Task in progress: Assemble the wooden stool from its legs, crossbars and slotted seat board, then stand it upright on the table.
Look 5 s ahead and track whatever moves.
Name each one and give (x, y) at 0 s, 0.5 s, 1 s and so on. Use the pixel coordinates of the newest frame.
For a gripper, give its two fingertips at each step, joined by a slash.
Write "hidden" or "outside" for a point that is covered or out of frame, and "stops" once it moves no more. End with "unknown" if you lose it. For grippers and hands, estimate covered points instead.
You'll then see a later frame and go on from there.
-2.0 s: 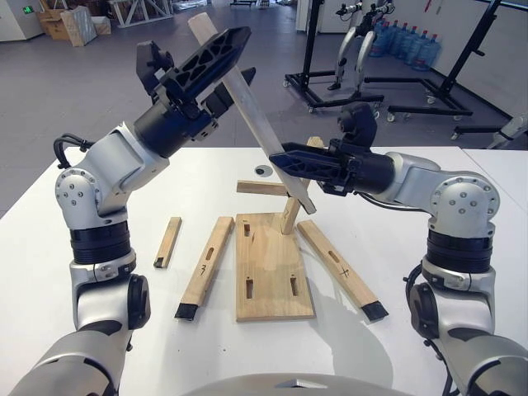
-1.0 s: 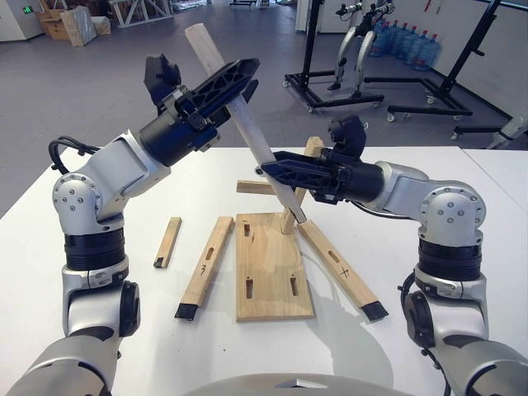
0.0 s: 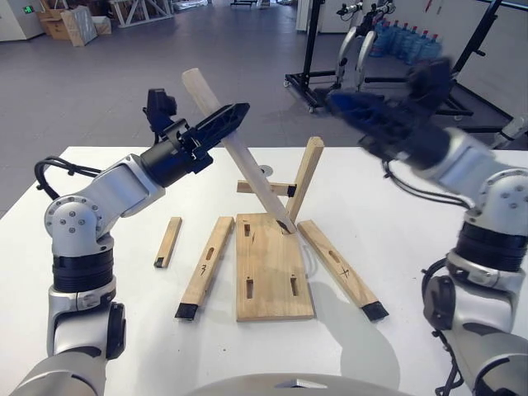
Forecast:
plain long wooden leg: (240, 151) (212, 164) (201, 177) (210, 184) (210, 186) (212, 189) (219, 192) (226, 194) (231, 195) (234, 196) (235, 196)
slotted wooden seat board: (271, 266) (271, 266) (273, 265) (284, 268) stops
left gripper: (249, 105)/(246, 111) (229, 135)/(219, 133) (219, 155)/(207, 149) (224, 158)/(214, 155) (223, 160)/(215, 157) (226, 165)/(218, 160) (233, 170)/(226, 164) (241, 177)/(235, 168) (248, 181)/(241, 171) (253, 185)/(246, 174) (254, 186)/(248, 174)
right gripper: (327, 98)/(334, 93) (282, 214)/(292, 182) (263, 291)/(267, 243) (295, 308)/(286, 257) (298, 277)/(297, 229) (293, 255)/(300, 210) (289, 257)/(297, 212) (286, 258)/(294, 214) (284, 259)/(293, 216) (282, 254)/(291, 211) (276, 220)/(291, 174)

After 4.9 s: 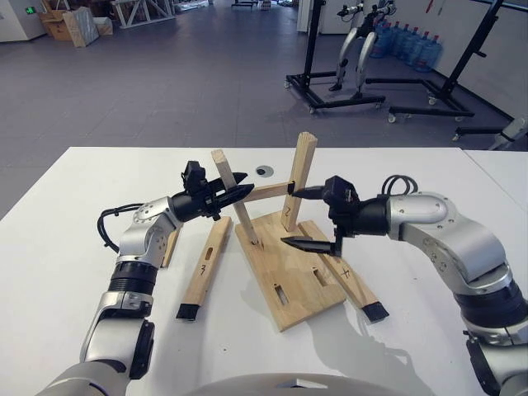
plain long wooden leg: (235, 196) (235, 196) (236, 196) (236, 196) (241, 196) (244, 197) stops
slotted wooden seat board: (287, 268) (287, 268) (287, 268) (287, 268) (291, 267) (294, 265) (294, 264) (294, 263) (298, 266) stops
wooden leg marked 2: (299, 181) (299, 181) (299, 181) (300, 181) (304, 180) (308, 180) stops
short wooden crossbar: (268, 192) (268, 192) (268, 192) (269, 192) (273, 194) (277, 195) stops
left gripper: (254, 186)/(248, 174) (255, 186)/(248, 174) (256, 186)/(248, 174) (256, 186)/(249, 174) (261, 188)/(254, 176) (265, 190)/(258, 178) (266, 192)/(258, 180) (266, 192)/(258, 180) (269, 190)/(260, 178) (250, 181)/(232, 163) (224, 171)/(196, 145)
right gripper: (280, 239)/(290, 194) (258, 143)/(291, 95) (247, 162)/(267, 112) (257, 177)/(276, 134) (257, 172)/(279, 130) (259, 170)/(283, 128) (267, 158)/(290, 113) (267, 169)/(293, 130) (266, 151)/(299, 115) (272, 137)/(306, 103) (279, 128)/(312, 97)

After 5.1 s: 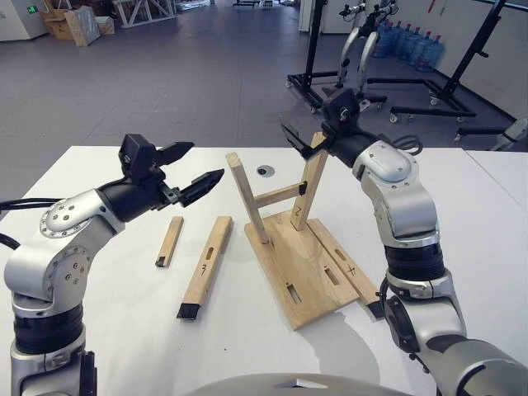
short wooden crossbar: (168, 243) (168, 243) (168, 243) (168, 243) (168, 243) (166, 243) (163, 243) (153, 131) (209, 81) (219, 119) (250, 101)
left gripper: (224, 170)/(194, 144) (260, 183)/(230, 160) (257, 182)/(229, 160) (134, 108)/(92, 115) (181, 238)/(144, 233) (174, 243)/(149, 239) (167, 248)/(153, 245) (159, 146)/(143, 144) (210, 105)/(193, 100) (220, 137)/(207, 133) (250, 121)/(237, 116)
right gripper: (281, 124)/(323, 88) (249, 166)/(279, 127) (263, 155)/(298, 123) (365, 40)/(422, 19) (406, 116)/(456, 123) (393, 126)/(441, 129) (380, 135)/(426, 136) (400, 105)/(443, 107) (338, 69)/(362, 69) (270, 82)/(287, 78) (256, 70)/(271, 70)

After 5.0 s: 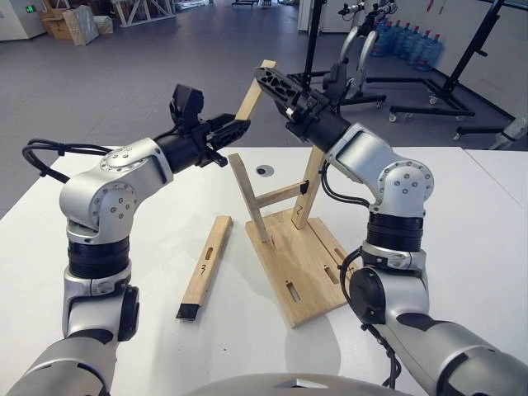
short wooden crossbar: (250, 101) (256, 105) (256, 106) (254, 109) (270, 81) (364, 132) (363, 208) (358, 224) (356, 231) (352, 231) (347, 231)
left gripper: (250, 121)/(237, 116) (254, 125)/(242, 116) (252, 127)/(239, 118) (254, 130)/(238, 119) (184, 35)/(152, 40) (138, 103)/(107, 116) (165, 138)/(136, 146) (169, 131)/(141, 139) (172, 132)/(143, 140) (177, 135)/(148, 142) (181, 138)/(152, 144)
right gripper: (256, 70)/(271, 70) (248, 59)/(266, 64) (253, 76)/(267, 76) (253, 84)/(266, 83) (272, 55)/(284, 53) (361, 111)/(371, 109) (355, 187)/(365, 187) (351, 204)/(360, 203) (350, 210)/(359, 210) (345, 211)/(355, 211) (338, 212)/(349, 211)

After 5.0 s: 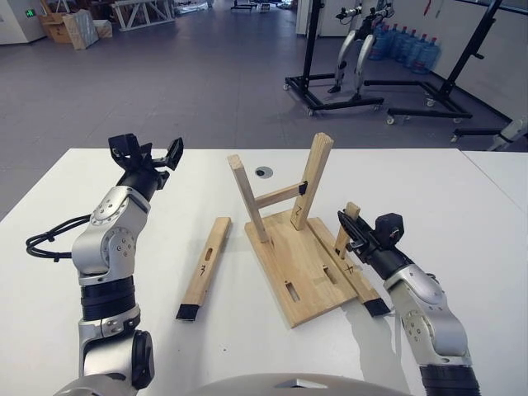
short wooden crossbar: (347, 231) (365, 234) (357, 224) (358, 214) (358, 203) (357, 208) (357, 216) stops
wooden leg marked 4: (347, 266) (364, 266) (357, 260) (357, 251) (357, 242) (357, 246) (357, 252) stops
left gripper: (181, 138)/(152, 144) (183, 139)/(154, 144) (186, 141)/(157, 145) (187, 141)/(158, 145) (188, 140)/(158, 144) (190, 141)/(160, 145) (192, 141)/(163, 146) (193, 142)/(164, 147) (188, 140)/(158, 144) (160, 126)/(128, 132) (189, 50)/(151, 51)
right gripper: (338, 212)/(349, 211) (357, 215)/(369, 215) (348, 205)/(360, 204) (349, 194)/(361, 194) (349, 184)/(362, 184) (348, 189)/(361, 188) (347, 197)/(360, 196) (343, 205)/(361, 206) (338, 213)/(364, 214) (342, 212)/(367, 210) (372, 180)/(393, 176)

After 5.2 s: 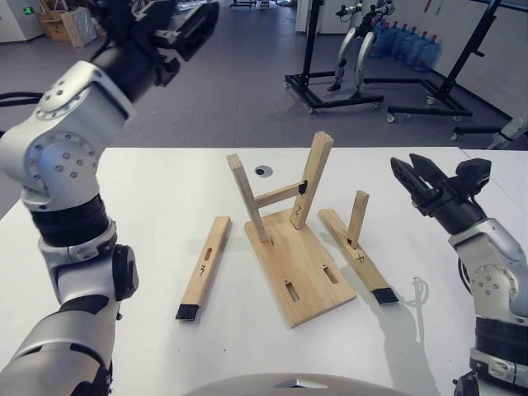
short wooden crossbar: (357, 219) (357, 219) (354, 220) (348, 220) (341, 220) (351, 218) (380, 133) (362, 206) (358, 217) (344, 219) (347, 216)
wooden leg marked 4: (357, 256) (357, 256) (355, 255) (353, 254) (350, 253) (357, 250) (370, 171) (365, 241) (361, 251) (352, 252) (355, 249)
left gripper: (216, 3)/(175, 0) (232, 53)/(194, 44) (241, 83)/(206, 72) (240, 86)/(205, 75) (239, 88)/(205, 77) (244, 90)/(210, 80) (246, 81)/(211, 72) (248, 82)/(214, 74) (247, 83)/(213, 74) (242, 87)/(208, 78) (240, 87)/(206, 78)
right gripper: (391, 158)/(410, 154) (378, 221)/(394, 212) (367, 260)/(381, 248) (360, 264)/(376, 253) (354, 268)/(370, 257) (360, 267)/(376, 257) (368, 191)/(387, 184) (367, 258)/(385, 249) (362, 268)/(380, 259) (352, 261)/(372, 252) (353, 231)/(377, 223)

